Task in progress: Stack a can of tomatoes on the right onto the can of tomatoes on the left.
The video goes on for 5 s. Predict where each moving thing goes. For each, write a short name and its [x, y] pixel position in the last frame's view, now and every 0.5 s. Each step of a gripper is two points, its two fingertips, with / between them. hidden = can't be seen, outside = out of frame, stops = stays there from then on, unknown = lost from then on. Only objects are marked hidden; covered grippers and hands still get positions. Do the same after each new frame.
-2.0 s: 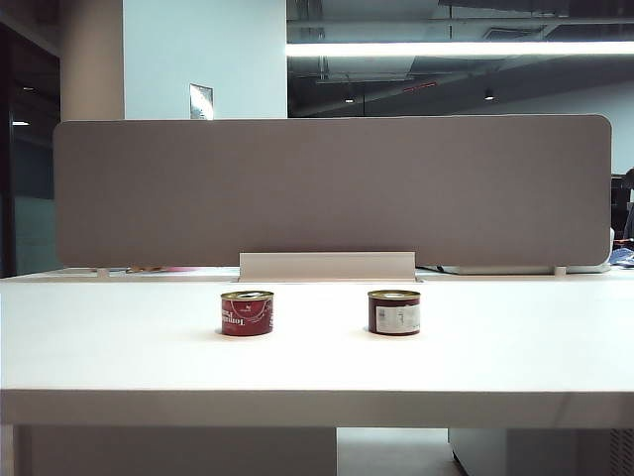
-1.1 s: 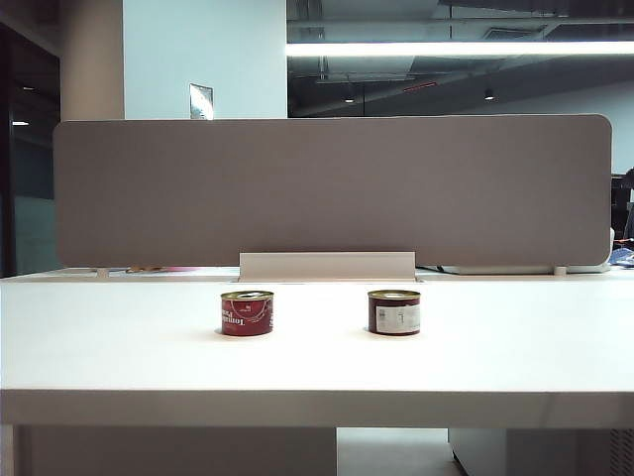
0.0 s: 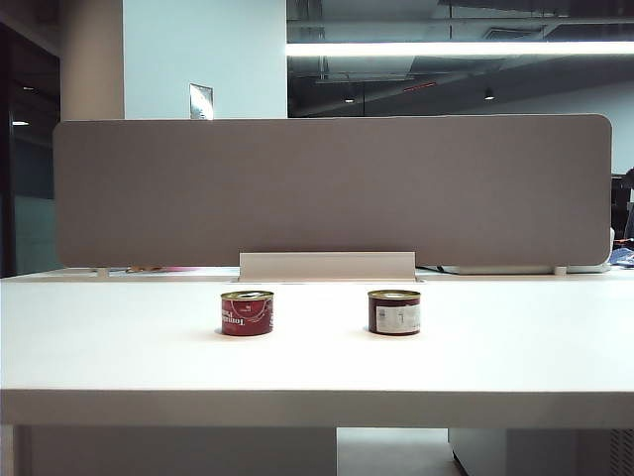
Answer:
robot's right gripper: outside [587, 98]/[589, 98] [475, 174]/[494, 180] [427, 193]/[466, 204] [361, 243]/[421, 247] [369, 287]/[430, 285] [363, 306]/[424, 303] [359, 307]/[419, 303] [364, 309]/[418, 305] [373, 312]/[414, 309] [375, 311]/[411, 309]

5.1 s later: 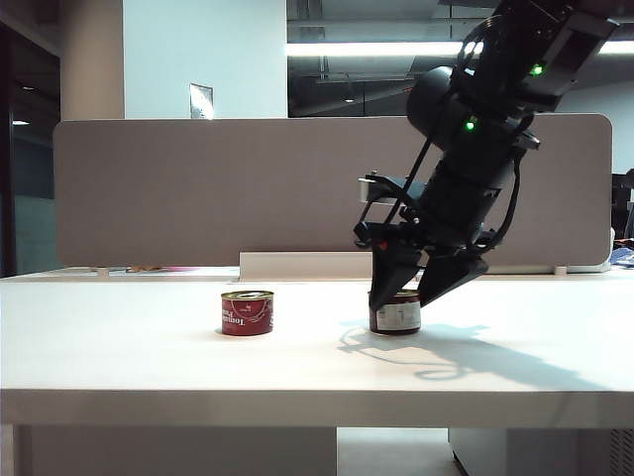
dark red tomato can with white label: [395, 311] [350, 245] [288, 235] [246, 241] [245, 260] [247, 269] [247, 274] [245, 274] [247, 275] [251, 278] [252, 278]
robot's right gripper: [376, 310]/[411, 308] [331, 241]/[366, 243] [250, 212]/[287, 216] [225, 230]/[262, 232] [223, 252]/[261, 253] [226, 263]/[264, 264] [226, 271]/[263, 271] [224, 273]/[261, 273] [225, 274]/[262, 274] [236, 280]/[273, 278] [234, 280]/[272, 278]

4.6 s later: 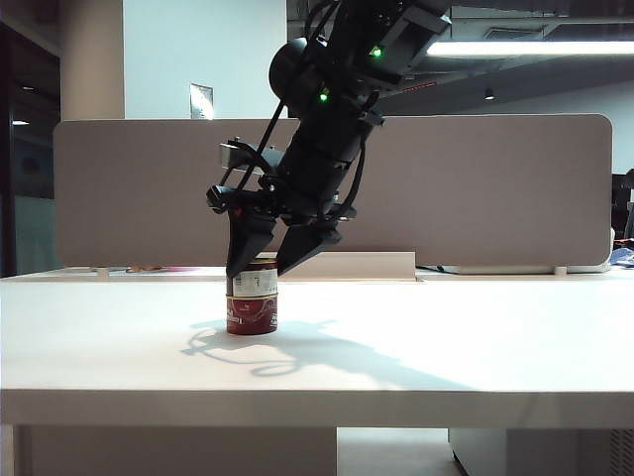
robot's right gripper: [235, 280]/[273, 279] [232, 280]/[273, 278] [232, 299]/[280, 297] [223, 263]/[282, 264] [289, 183]/[301, 184] [386, 176]/[388, 176] [472, 149]/[474, 149] [545, 183]/[547, 183] [624, 196]/[627, 197] outside outside

